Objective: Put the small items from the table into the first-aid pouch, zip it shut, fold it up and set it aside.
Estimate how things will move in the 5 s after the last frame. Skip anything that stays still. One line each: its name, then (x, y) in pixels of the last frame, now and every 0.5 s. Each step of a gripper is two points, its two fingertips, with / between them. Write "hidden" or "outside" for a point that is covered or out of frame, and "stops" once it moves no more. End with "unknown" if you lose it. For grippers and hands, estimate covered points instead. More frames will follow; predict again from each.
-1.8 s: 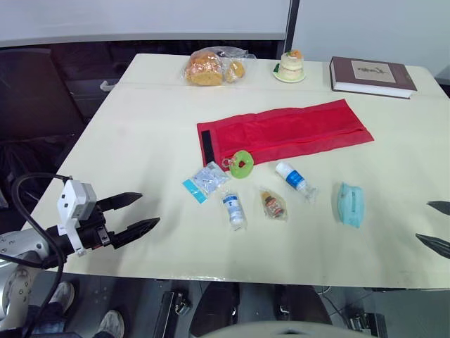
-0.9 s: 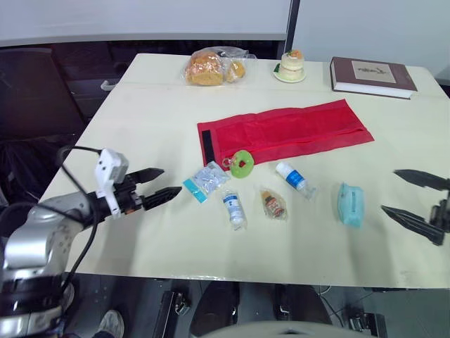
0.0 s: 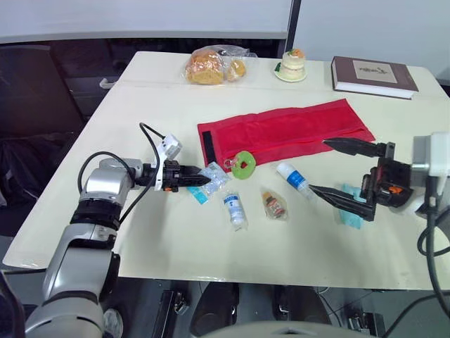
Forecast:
clear packet with blue strip: (208, 182) (201, 176) (224, 148) (246, 119) (260, 122) (259, 123) (284, 132) (293, 136) stops
left gripper: (202, 170)/(212, 180) (202, 168)/(204, 170) (223, 142)/(225, 143) (244, 115)/(246, 117) (257, 116)/(259, 118) (255, 119)/(257, 120) (214, 135)/(229, 148) (211, 136)/(228, 155) (224, 135)/(237, 158) (229, 139)/(240, 160) (234, 143)/(236, 146)
right gripper: (322, 142)/(308, 185) (310, 151)/(298, 192) (295, 139)/(278, 161) (280, 126)/(258, 130) (261, 119)/(259, 121) (263, 121)/(262, 123) (287, 130)/(286, 132) (296, 135)/(294, 138) stops

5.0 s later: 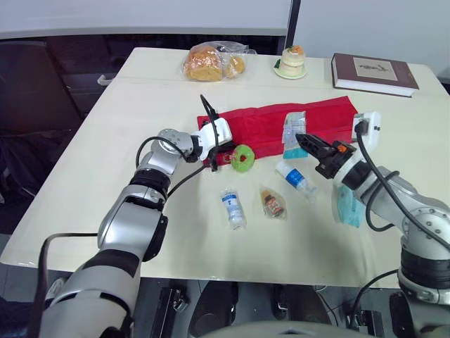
red first-aid pouch: (284, 130) (288, 130) (291, 127) (290, 128) (290, 128) (285, 127) (283, 125) (303, 124) stops
clear packet with blue strip: (295, 134) (293, 133) (265, 136) (264, 127) (257, 160) (247, 163) (243, 160) (257, 138) (259, 138) (262, 140) (280, 143)
green donut keychain: (242, 158) (246, 158) (255, 156) (257, 161) (252, 177) (245, 176) (238, 170) (240, 161) (241, 158) (244, 157) (246, 159)
left gripper: (234, 143)/(236, 146) (238, 137)/(240, 139) (245, 130)/(247, 132) (246, 137)/(247, 139) (246, 137)/(247, 139) (250, 141)/(252, 143) (249, 142)/(250, 144) (247, 146)/(248, 149) (244, 140)/(245, 142) (241, 132)/(242, 134) (243, 128)/(250, 136)
right gripper: (297, 134)/(295, 136) (295, 132)/(294, 134) (269, 133)/(267, 135) (267, 123)/(266, 125) (259, 158)/(258, 160) (252, 159)/(251, 161) (247, 154)/(246, 156) (263, 132)/(262, 133) (263, 133)/(262, 135) (266, 137)/(264, 139) (286, 140)/(284, 142)

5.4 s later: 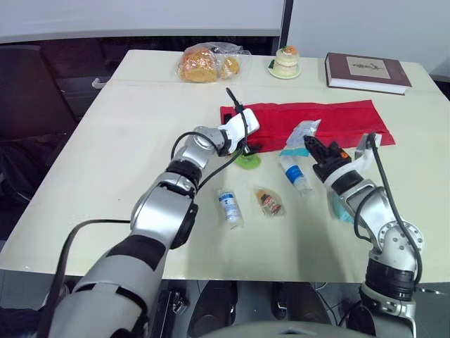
red first-aid pouch: (306, 126) (305, 126) (307, 132) (309, 139) (306, 138) (304, 139) (303, 141) (309, 146) (309, 146) (306, 145) (302, 143)
clear packet with blue strip: (300, 139) (306, 137) (295, 146) (280, 158) (262, 168) (261, 156) (259, 144) (255, 149) (255, 149) (251, 148) (245, 146)
green donut keychain: (246, 158) (245, 156) (248, 168) (251, 181) (238, 180) (234, 181) (238, 184) (234, 182) (235, 182) (234, 185) (233, 188)
small white bottle in wrapper: (230, 208) (230, 208) (230, 208) (230, 208) (230, 208) (230, 209) (231, 209) (230, 213) (230, 213) (229, 215) (229, 218)
left gripper: (249, 130)/(262, 147) (242, 127)/(249, 141) (250, 139)/(254, 146) (260, 149)/(262, 152) (262, 144)/(264, 146) (264, 150)/(265, 152) (267, 154)/(269, 156) (259, 151)/(260, 154) (260, 151)/(262, 154) (258, 154)/(259, 156) (254, 157)/(255, 159)
right gripper: (306, 135)/(304, 137) (311, 134)/(309, 136) (300, 142)/(298, 144) (285, 154)/(283, 156) (269, 164)/(267, 165) (270, 151)/(268, 152) (267, 147)/(264, 149) (268, 159)/(266, 161) (264, 164)/(262, 166) (260, 161)/(258, 163) (262, 154)/(259, 156)

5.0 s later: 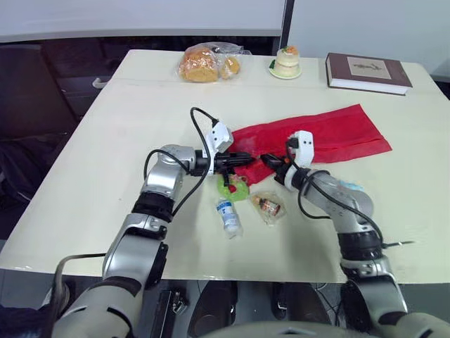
red first-aid pouch: (302, 143) (281, 145) (263, 148) (266, 147) stops
clear packet with blue strip: (245, 146) (223, 147) (203, 145) (204, 142) (204, 142) (204, 142) (205, 140) stops
green donut keychain: (233, 188) (200, 181) (174, 176) (173, 170) hidden hidden hidden hidden hidden hidden hidden
left gripper: (254, 157)/(255, 159) (227, 156)/(228, 158) (201, 148)/(206, 158) (209, 130)/(219, 155) (248, 134)/(258, 159) (250, 137)/(259, 161) (252, 136)/(259, 152) (255, 135)/(259, 143) (257, 134)/(258, 136) (257, 137)/(259, 139) (255, 141)/(256, 143)
right gripper: (262, 154)/(259, 156) (313, 157)/(302, 168) (363, 161)/(340, 185) (367, 161)/(344, 189) (362, 158)/(339, 185) (360, 154)/(335, 182) (366, 154)/(342, 184) (372, 155)/(349, 186) (369, 161)/(350, 193) (385, 155)/(374, 193) (387, 163)/(377, 201)

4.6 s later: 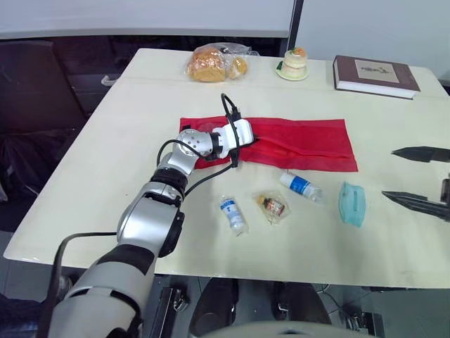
red first-aid pouch: (267, 144) (264, 144) (260, 146) (260, 147) (264, 148) (275, 150) (283, 152) (287, 154) stops
clear packet with blue strip: (207, 137) (205, 138) (200, 139) (199, 139) (203, 140) (215, 143) (224, 145) (228, 145) stops
green donut keychain: hidden hidden hidden hidden (165, 163) hidden hidden (193, 170) stops
blue-labelled bottle with white cap: (301, 186) (300, 187) (302, 187) (302, 187) (301, 184) (297, 170) (291, 159) (285, 155) (281, 152) (280, 149) (278, 147)
left gripper: (257, 137)/(259, 139) (254, 142)/(255, 144) (247, 145)/(248, 147) (246, 146)/(248, 149) (252, 147)/(254, 149) (266, 147)/(267, 149) (276, 148)/(277, 150) (280, 149)/(282, 151) stops
right gripper: (391, 152)/(381, 192) (386, 166)/(375, 204) (332, 168)/(320, 199) (309, 175)/(298, 194) (306, 180)/(297, 187) (301, 166)/(293, 174) (295, 156)/(288, 165) (287, 153)/(279, 162) (301, 160)/(295, 168) (303, 162)/(298, 168) (286, 156)/(282, 160)

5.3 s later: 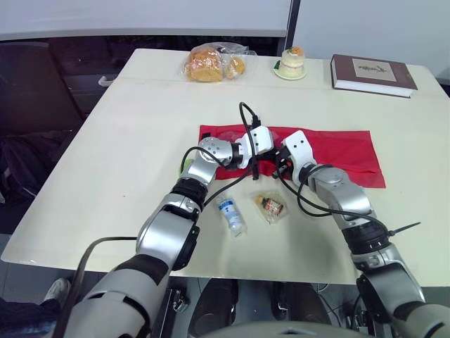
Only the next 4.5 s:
red first-aid pouch: (288, 156) (289, 156) (288, 156) (287, 155) (284, 154) (281, 153) (278, 151) (268, 150) (256, 151) (252, 151)
clear packet with blue strip: (230, 146) (229, 146) (228, 146) (227, 145) (225, 144) (222, 144) (219, 144) (209, 142) (195, 140) (192, 141)
blue-labelled bottle with white cap: (277, 145) (279, 145) (279, 146) (277, 145) (273, 143) (271, 143) (268, 143) (257, 142) (243, 142) (240, 143)
left gripper: (279, 151)/(281, 153) (280, 150)/(281, 153) (281, 151)/(282, 153) (279, 150)/(281, 152) (277, 150)/(278, 152) (274, 150)/(276, 152) (272, 149)/(273, 151) (258, 148)/(260, 150) (244, 149)/(245, 151) (240, 151)/(242, 153)
right gripper: (276, 152)/(273, 155) (291, 155)/(289, 158) (295, 157)/(293, 160) (280, 157)/(278, 159) (275, 157)/(273, 160) (292, 160)/(290, 162) (309, 162)/(307, 165) (350, 160)/(344, 183) (361, 154)/(360, 202) (324, 160)/(318, 203)

